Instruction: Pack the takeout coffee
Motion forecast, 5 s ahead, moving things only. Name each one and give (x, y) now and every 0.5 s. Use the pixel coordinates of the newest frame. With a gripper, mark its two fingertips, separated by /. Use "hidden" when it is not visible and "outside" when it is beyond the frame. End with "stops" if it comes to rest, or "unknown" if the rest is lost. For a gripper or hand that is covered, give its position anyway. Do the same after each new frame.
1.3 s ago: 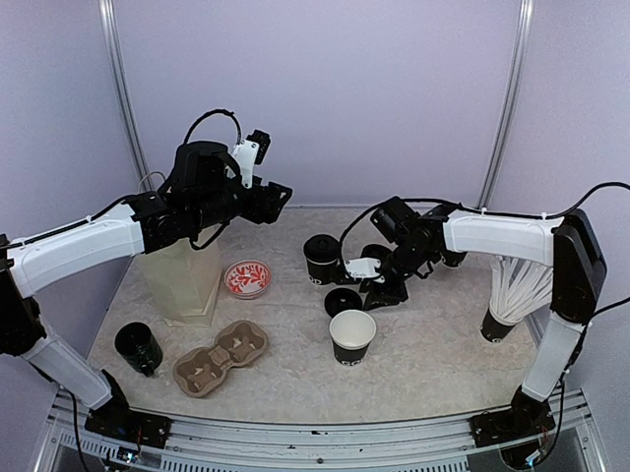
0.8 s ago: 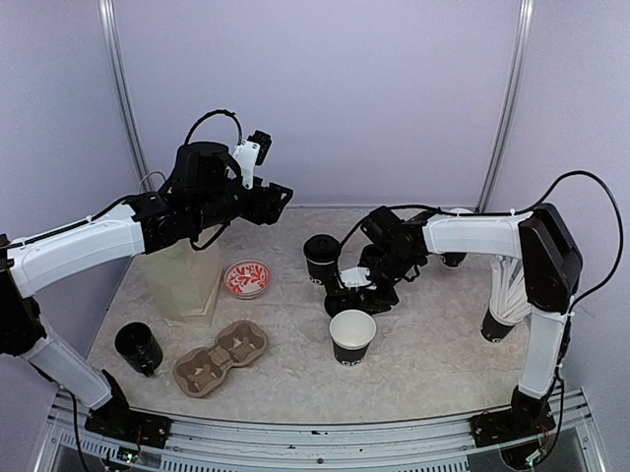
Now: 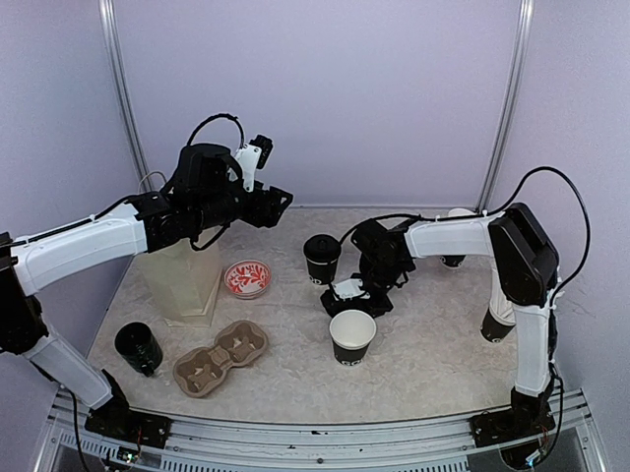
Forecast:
black plastic lid: (343, 302) (350, 276) (358, 250) (366, 224) (370, 211) (370, 205) (369, 205) (368, 205) (359, 211) (339, 256) (322, 291)
robot's left gripper: (262, 188)/(290, 198) (263, 189)/(291, 199) (264, 191)/(291, 202) (272, 200)/(304, 219) (302, 187)/(336, 218) (346, 203)/(379, 237) (354, 200)/(386, 230) (354, 199)/(384, 226) (340, 204)/(367, 231) (321, 248)/(342, 276) (302, 281)/(321, 309)
robot's right gripper: (355, 325)/(350, 313) (350, 319)/(349, 317) (361, 316)/(360, 314) (372, 241)/(371, 239) (382, 217)/(381, 216) (385, 214)/(382, 213) (383, 215)/(381, 214) (384, 216)/(380, 214) (402, 215)/(393, 204) (387, 310)/(384, 292) (370, 351)/(364, 334)

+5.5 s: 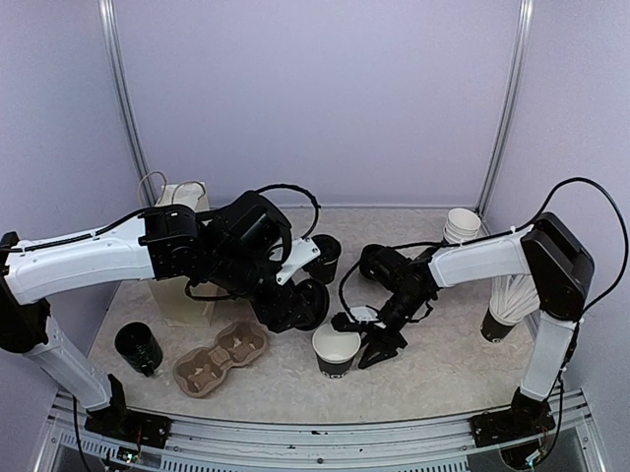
black plastic lid: (310, 304) (324, 314) (331, 326) (334, 331) (337, 333) (338, 334) (339, 334) (339, 334) (338, 335) (339, 338) (341, 340)
robot's left gripper: (294, 292)/(312, 320) (309, 299)/(325, 327) (320, 313)/(335, 341) (321, 317)/(335, 345) (325, 319)/(339, 348) (328, 316)/(348, 354) (305, 275)/(333, 299) (302, 311)/(326, 322) (309, 323)/(328, 332) (314, 327)/(330, 334) (318, 327)/(333, 334)
robot's right gripper: (361, 366)/(353, 350) (374, 330)/(369, 314) (376, 322)/(372, 307) (376, 323)/(372, 307) (376, 322)/(373, 307) (378, 322)/(374, 306) (379, 302)/(378, 290) (376, 326)/(374, 325) (370, 328)/(367, 328) (365, 336)/(364, 336) (363, 337)/(362, 339)

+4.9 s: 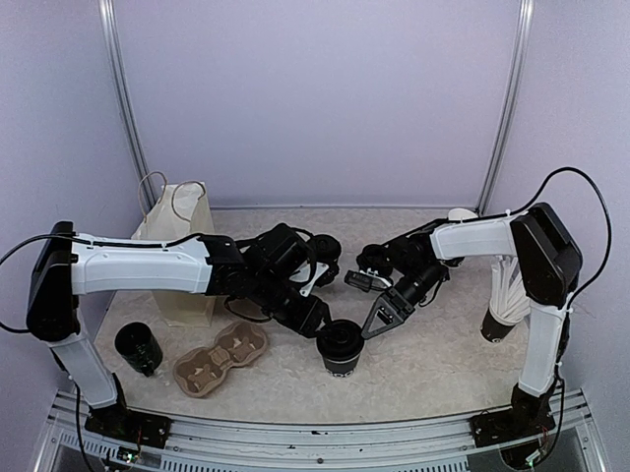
black plastic lid: (341, 339) (341, 342) (339, 343) (333, 347) (327, 353) stops
black paper cup with white interior: (341, 350) (340, 353) (338, 354) (333, 357) (327, 363) stops
robot's left gripper: (317, 326)/(332, 333) (318, 329)/(334, 337) (318, 328)/(334, 336) (328, 290)/(351, 303) (293, 306)/(320, 317) (274, 342)/(294, 341) (290, 349)/(307, 349) (293, 352)/(308, 352) (302, 356)/(314, 356) (307, 352)/(316, 353) (311, 338)/(322, 341)
robot's right gripper: (363, 337)/(362, 338) (362, 342)/(362, 343) (362, 340)/(362, 341) (364, 342)/(361, 341) (356, 372)/(350, 369) (361, 338)/(359, 335) (352, 344)/(351, 343) (351, 345)/(349, 344) (349, 348)/(348, 348) (352, 351)/(352, 352) (355, 349)/(355, 347)

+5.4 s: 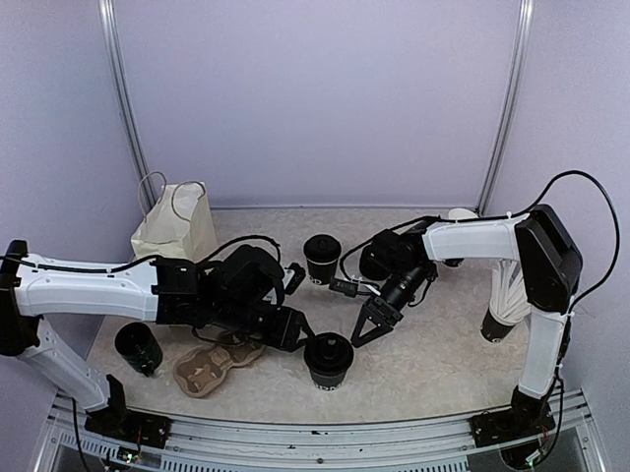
black plastic lid: (329, 353) (329, 353) (330, 353) (330, 353) (331, 352) (332, 351) (332, 351) (332, 351) (332, 351) (332, 351) (345, 314)
black paper cup with white interior: (329, 363) (329, 363) (330, 363) (330, 363) (331, 361) (331, 361) (331, 361) (331, 361) (331, 361) (331, 361) (343, 326)
robot's left gripper: (294, 333)/(312, 338) (291, 346)/(302, 347) (297, 351)/(308, 352) (299, 353)/(309, 354) (299, 341)/(312, 344) (305, 265)/(332, 276) (274, 154)/(318, 166) (275, 180)/(317, 200) (275, 175)/(313, 190) stops
robot's right gripper: (354, 346)/(354, 342) (355, 348)/(354, 344) (354, 354)/(352, 349) (355, 357)/(354, 354) (356, 355)/(355, 351) (364, 300)/(363, 285) (368, 261)/(364, 229) (344, 344)/(324, 305) (343, 363)/(323, 327) (341, 366)/(324, 336) (347, 341)/(337, 314)

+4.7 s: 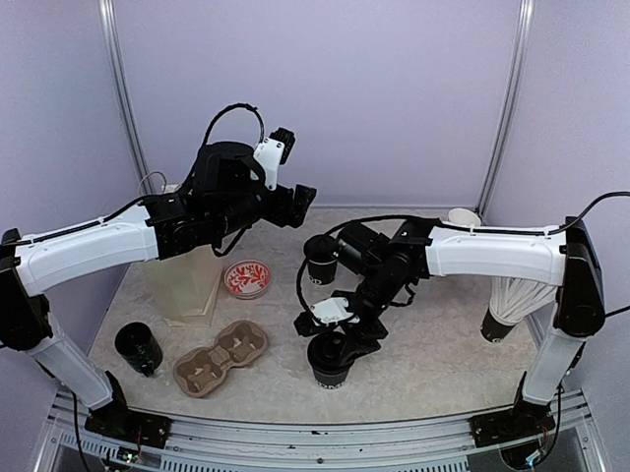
black plastic lid: (332, 351) (357, 280) (354, 259) (349, 252) (346, 248) (348, 248) (349, 249) hidden (349, 249) stops
black paper cup with white interior: (331, 361) (355, 295) (353, 273) (348, 266) stops
brown cardboard cup carrier: (220, 358) (220, 358) (220, 358) (220, 358) (220, 358) (220, 358) (220, 358) (220, 358) (229, 353) (275, 367) (351, 379)
robot's left gripper: (276, 178)/(314, 193) (275, 179)/(313, 195) (275, 180)/(313, 196) (276, 181)/(314, 197) (276, 179)/(315, 196) (280, 180)/(319, 199) (248, 151)/(287, 163) (209, 134)/(245, 137) (196, 130)/(229, 127) (201, 132)/(233, 130) (213, 136)/(247, 137)
robot's right gripper: (340, 365)/(324, 336) (359, 290)/(357, 266) (354, 267)/(359, 246) (349, 259)/(356, 240) (346, 255)/(357, 232) (352, 247)/(360, 224) (312, 295)/(312, 286) (255, 327)/(255, 324) (259, 344)/(259, 342) (298, 363)/(298, 361) (370, 378)/(369, 377)

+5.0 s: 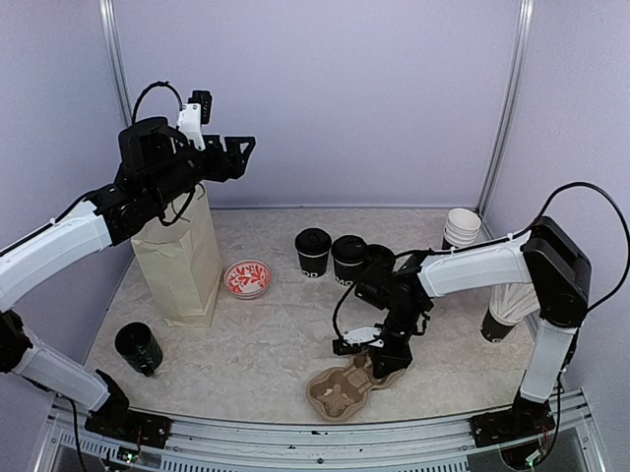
brown cardboard cup carrier: (357, 380) (371, 378) (383, 348) (387, 348) (389, 357) (389, 357) (389, 356) (387, 353) (389, 345) (390, 339) (390, 338)
robot's left gripper: (218, 139)/(252, 141) (229, 152)/(262, 156) (234, 154)/(269, 161) (233, 153)/(269, 160) (231, 153)/(270, 160) (225, 151)/(265, 158) stops
robot's right gripper: (379, 377)/(379, 375) (389, 375)/(389, 372) (399, 340)/(399, 338) (409, 353)/(410, 349) (404, 365)/(403, 352) (393, 352)/(394, 337) (392, 356)/(393, 342) (390, 357)/(391, 343) (392, 354)/(392, 337) (392, 335)/(394, 318) (388, 338)/(392, 322)

